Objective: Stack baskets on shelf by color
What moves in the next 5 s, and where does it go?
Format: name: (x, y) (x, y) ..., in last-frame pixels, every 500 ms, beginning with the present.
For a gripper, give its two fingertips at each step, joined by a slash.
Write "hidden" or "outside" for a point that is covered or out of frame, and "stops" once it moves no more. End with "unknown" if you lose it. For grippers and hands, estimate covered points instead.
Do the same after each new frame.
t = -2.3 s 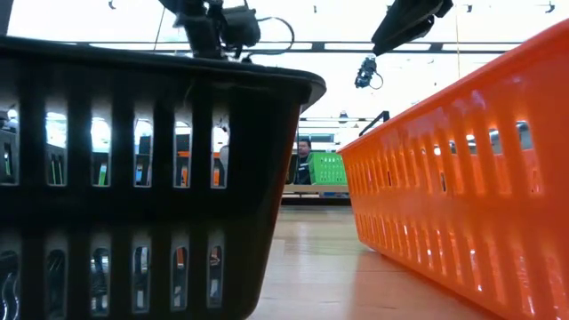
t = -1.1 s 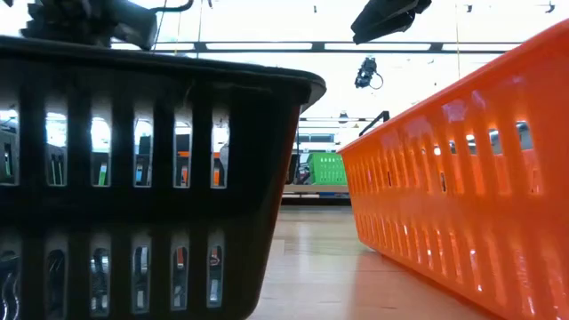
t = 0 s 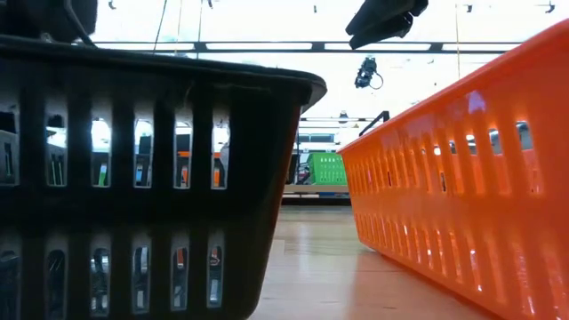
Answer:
green slotted basket: (49, 190) (49, 190) (96, 169) (213, 98) (292, 85) (329, 108) (335, 126) (334, 136) (333, 147) (332, 155) (332, 163)
robot's left gripper: outside (8, 202)/(8, 202) (66, 171)/(66, 171) (227, 75)/(227, 75) (303, 107)/(303, 107) (341, 118)/(341, 118) (340, 128)/(340, 128) (338, 136)/(339, 136) (340, 133)/(342, 134) (338, 129)/(341, 130) (328, 95)/(329, 93)
robot's right gripper: (347, 34)/(349, 48) (347, 37)/(349, 50) (342, 35)/(346, 48) (339, 31)/(343, 45) (380, 73)/(381, 79) (385, 74)/(385, 79) (383, 75)/(383, 79) stops

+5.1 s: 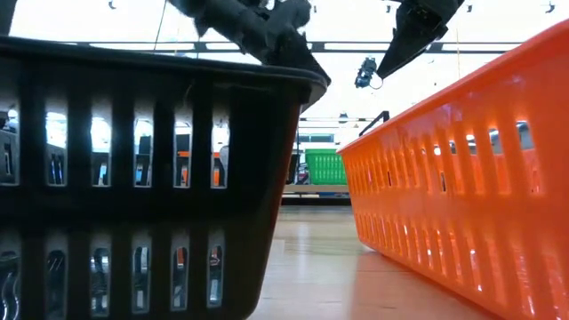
orange slotted basket: hidden hidden hidden hidden hidden hidden hidden (304, 102) (229, 94) (220, 116) (217, 123)
orange slotted basket: (201, 168) (201, 168) (201, 168) (201, 168) (201, 168) (201, 168) (201, 168) (201, 168) (201, 168) (201, 168) (215, 168)
robot's left gripper: (330, 83)/(331, 80) (284, 35)/(284, 32) (269, 43)/(269, 39) (263, 31)/(262, 27) (261, 39)/(261, 35) (261, 41)/(260, 37) (259, 46)/(259, 43) (253, 27)/(253, 24) (227, 17)/(226, 14) (194, 7)/(194, 5) (191, 12)/(192, 11)
robot's right gripper: (379, 76)/(379, 79) (395, 83)/(398, 93) (498, 95)/(523, 106) (546, 153)/outside (551, 203)/(567, 195) (482, 201)/(483, 201) (348, 118)/(348, 118) (293, 94)/(293, 94) (223, 89)/(223, 89) (199, 112)/(199, 112) (208, 128)/(208, 128)

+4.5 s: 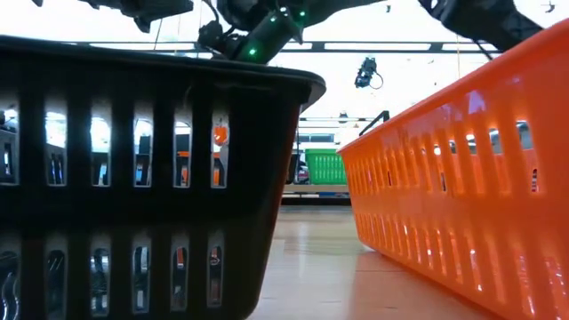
orange slotted basket: (220, 116) (217, 123) (219, 122) (221, 127) (221, 135) (220, 137) (220, 140) stops
orange slotted basket: (201, 168) (215, 168) (217, 168) (219, 168) stops
black slotted basket: (269, 170) (272, 170) (273, 170) (276, 170) (284, 170) stops
robot's right gripper: (199, 112)/(199, 112) (208, 128)/(208, 128) (207, 123)/(207, 123) (213, 137)/(213, 137) (219, 143)/(219, 143) (212, 141)/(214, 140) (212, 138)/(212, 137) (211, 130)/(212, 130) (220, 137)/(220, 137) (213, 136)/(214, 132) (213, 139)/(213, 132)

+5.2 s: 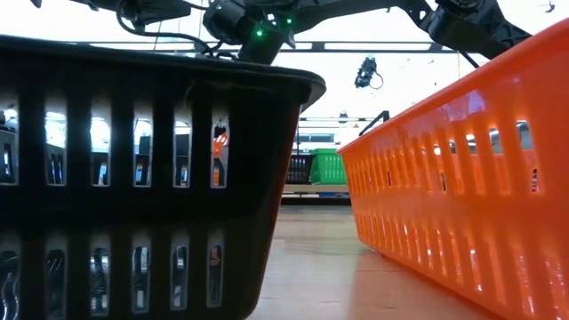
orange slotted basket: (219, 144) (219, 145) (217, 158) (216, 163) (216, 163) (214, 163) (210, 163) (206, 163) stops
orange slotted basket: (222, 168) (222, 168) (218, 168) (217, 168) (217, 168) (214, 168) (210, 167) (206, 167) stops
robot's right gripper: (213, 136)/(213, 133) (217, 136)/(217, 135) (214, 136)/(213, 132) (218, 137)/(219, 130) (225, 157)/(226, 153) (211, 156)/(212, 155) (199, 148)/(199, 148) (191, 145)/(195, 143) (200, 144)/(207, 142) (220, 151)/(226, 149) (224, 121)/(230, 118)

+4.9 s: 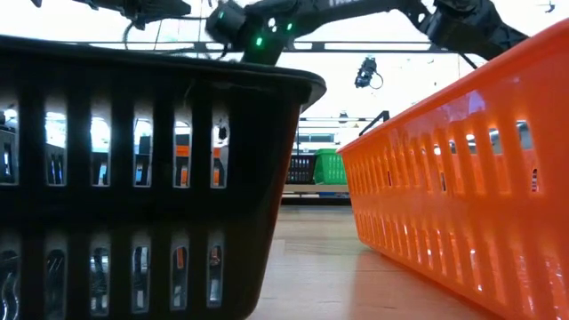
black slotted basket: (142, 182) (142, 182) (142, 182) (138, 141) (150, 147) (186, 194) (205, 194) (205, 194) (207, 194) (216, 187) (239, 133)
robot's left gripper: (192, 11)/(192, 10) (192, 14)/(192, 13) (180, 49)/(180, 46) (179, 56)/(178, 54) (180, 57)/(179, 55) (181, 56)/(181, 54) stops
robot's right gripper: (222, 138)/(228, 135) (247, 72)/(251, 77) (215, 69)/(215, 81) (164, 114)/(170, 126) (167, 184)/(172, 184) (224, 190)/(228, 182) (201, 89)/(210, 95) (171, 89)/(190, 105) (171, 151)/(193, 159) (202, 196)/(204, 196) (232, 124)/(233, 124)

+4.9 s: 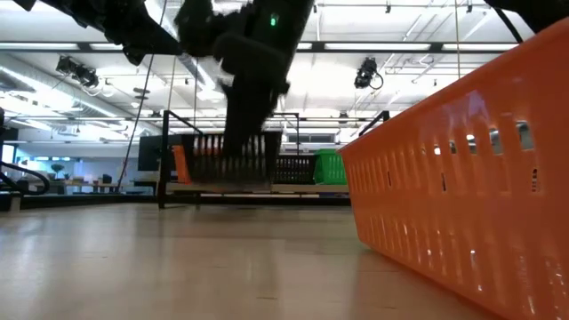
black slotted basket: (231, 161) (260, 87) (273, 112) (281, 138) (284, 150) (284, 151) (284, 154) (282, 157) (279, 160) (276, 164) (275, 165)
black slotted basket: (289, 170) (289, 170) (289, 170) (289, 170) (286, 170) (284, 170) (284, 170) (283, 170) (279, 170) (276, 170) (275, 170)
robot's left gripper: (183, 52)/(183, 50) (184, 50)/(184, 48) (188, 42)/(187, 40) (189, 40)/(188, 39) (192, 36)/(192, 35) stops
robot's right gripper: (228, 156)/(228, 156) (260, 69)/(260, 69) (275, 108)/(275, 108) (286, 143)/(286, 143) (282, 146)/(282, 146) (281, 146)/(282, 146) (281, 145)/(282, 143) (276, 143)/(276, 142) (270, 144)/(270, 144) (270, 151)/(270, 151) (266, 135)/(268, 134)

